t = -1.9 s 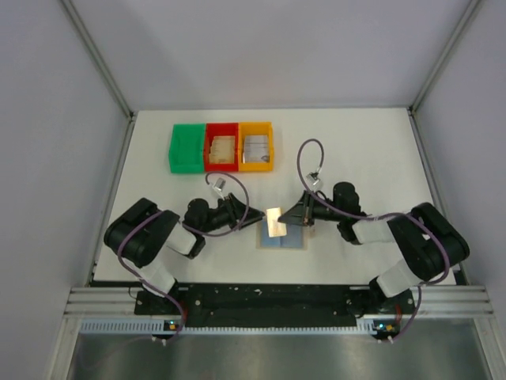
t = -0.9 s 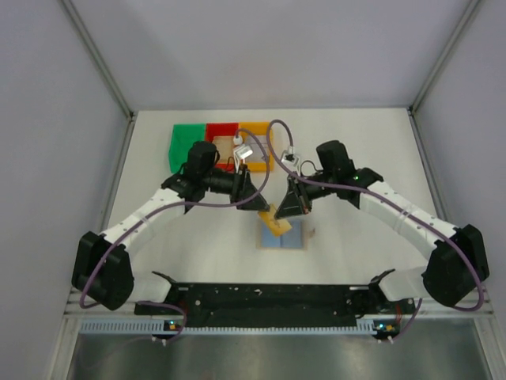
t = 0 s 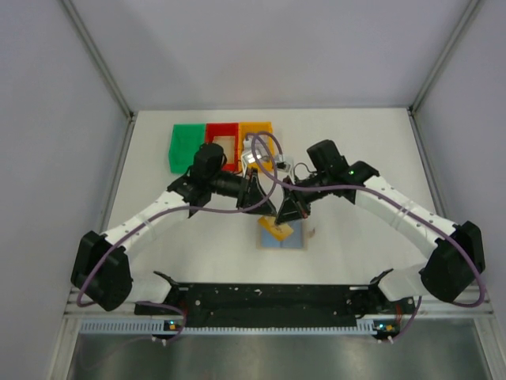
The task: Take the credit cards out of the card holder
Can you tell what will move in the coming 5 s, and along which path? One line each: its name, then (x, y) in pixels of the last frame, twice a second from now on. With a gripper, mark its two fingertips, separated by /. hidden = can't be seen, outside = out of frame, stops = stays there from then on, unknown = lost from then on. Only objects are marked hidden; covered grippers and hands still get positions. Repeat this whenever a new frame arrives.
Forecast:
gold credit card: (276, 227) (276, 228) (253, 202) (229, 164) (221, 149) (223, 152) (221, 149) stops
robot's left gripper: (276, 209)/(276, 212) (276, 213)/(276, 213) (250, 188)/(250, 188) (214, 147)/(214, 147) (215, 138)/(215, 138) (220, 145)/(221, 145) (209, 152)/(217, 151) (196, 135)/(215, 135) (229, 187)/(247, 186) (261, 222)/(274, 222) (268, 232)/(278, 232)
robot's right gripper: (275, 223)/(275, 223) (276, 224)/(276, 224) (285, 211)/(294, 197) (291, 216)/(306, 203) (290, 214)/(304, 200) (289, 215)/(303, 201) (289, 213)/(304, 200) (291, 209)/(308, 198) (290, 219)/(308, 214) (289, 225)/(301, 225) (291, 228)/(300, 228)

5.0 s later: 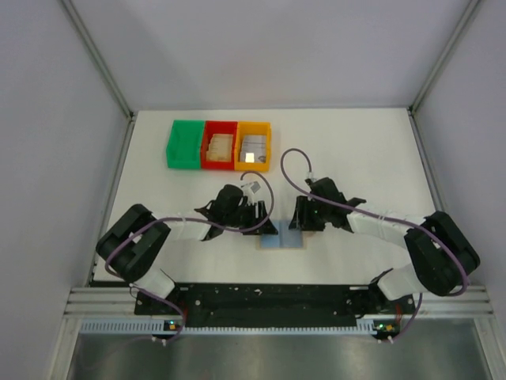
robot's left gripper: (268, 233)/(278, 232) (270, 236)/(279, 235) (271, 236)/(279, 235) (264, 233)/(274, 231) (254, 219)/(264, 218) (259, 222)/(269, 220) (271, 229)/(279, 226) (272, 232)/(279, 229) (272, 236)/(280, 233) (276, 235)/(279, 233) (278, 235)/(279, 234)
robot's right gripper: (290, 227)/(300, 228) (288, 229)/(291, 230) (279, 226)/(280, 226) (274, 227)/(275, 227) (256, 230)/(264, 231) (277, 219)/(286, 219) (287, 230)/(292, 231) stops

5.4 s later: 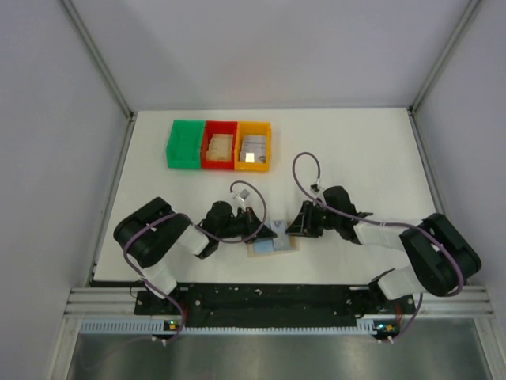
silver credit card: (281, 235) (280, 230) (277, 230) (274, 232) (277, 231) (278, 230) (278, 230) (278, 232) (278, 226) (276, 224) (271, 224)
card holder with blue sleeves: (273, 238) (270, 235) (266, 235) (264, 236) (267, 234) (270, 235) (270, 235) (269, 237) (269, 232) (267, 231) (263, 232)
robot's left gripper: (277, 235)/(277, 235) (276, 229)/(276, 229) (272, 229)/(272, 229) (270, 232)/(270, 232) (273, 230)/(273, 230) (272, 231)/(273, 230) (273, 232)/(273, 232) (272, 234)/(272, 234) (273, 228)/(273, 228) (274, 223)/(274, 223) (265, 227)/(265, 227)
robot's right gripper: (287, 231)/(291, 232) (285, 228)/(285, 228) (288, 228)/(288, 228) (287, 224)/(290, 225) (283, 222)/(284, 223) (283, 218)/(283, 218) (284, 219)/(284, 219) (288, 220)/(288, 220) (288, 223)/(289, 225) stops

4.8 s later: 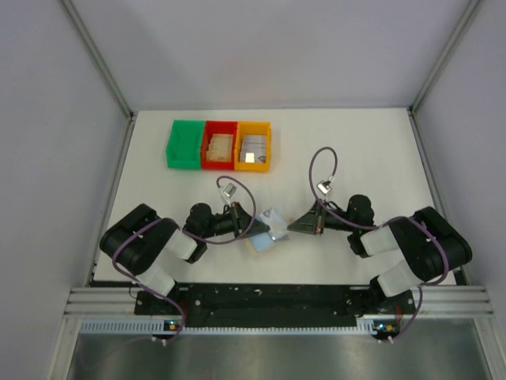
silver credit card: (274, 224) (274, 226) (278, 228) (277, 230) (266, 232) (254, 233) (261, 214) (269, 215) (272, 216) (270, 203) (271, 188)
card holder with blue sleeves: (266, 232) (265, 233) (269, 234) (269, 234) (272, 234) (288, 239) stops
robot's left gripper: (269, 227)/(269, 227) (268, 227)/(268, 227) (273, 229)/(273, 229) (271, 231)/(271, 231) (261, 234)/(261, 234) (250, 236)/(250, 236) (255, 215)/(255, 215) (262, 216)/(262, 216) (265, 217)/(265, 217) (260, 197)/(262, 205) (258, 183)/(262, 188)
robot's right gripper: (288, 226)/(288, 226) (287, 222)/(289, 224) (279, 212)/(279, 212) (284, 213)/(284, 213) (286, 214)/(286, 214) (292, 220)/(292, 220) (299, 206)/(314, 203) (279, 202)/(282, 195) (274, 203)/(274, 203) (276, 191)/(276, 191) (285, 172)/(285, 172)

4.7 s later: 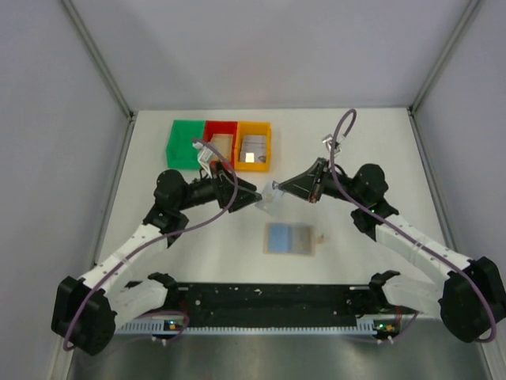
silver credit card: (270, 196) (273, 181) (275, 176) (268, 170) (256, 150) (253, 147) (253, 150) stops
robot's left gripper: (256, 187)/(261, 195) (262, 180)/(264, 185) (262, 175)/(263, 178) (260, 174)/(260, 174) (244, 147)/(244, 147) (243, 146)/(243, 146) (246, 150)/(246, 150) (248, 150)/(252, 152) (238, 138)/(249, 143) (204, 137)/(227, 139) (135, 178)/(167, 171)
robot's right gripper: (279, 185)/(279, 185) (288, 166)/(288, 166) (289, 167)/(289, 167) (289, 169)/(289, 165) (291, 186)/(305, 178) (292, 194)/(308, 185) (293, 195)/(309, 186) (293, 195)/(309, 186) (294, 196)/(311, 188) (326, 178)/(354, 178) (361, 174)/(393, 180)

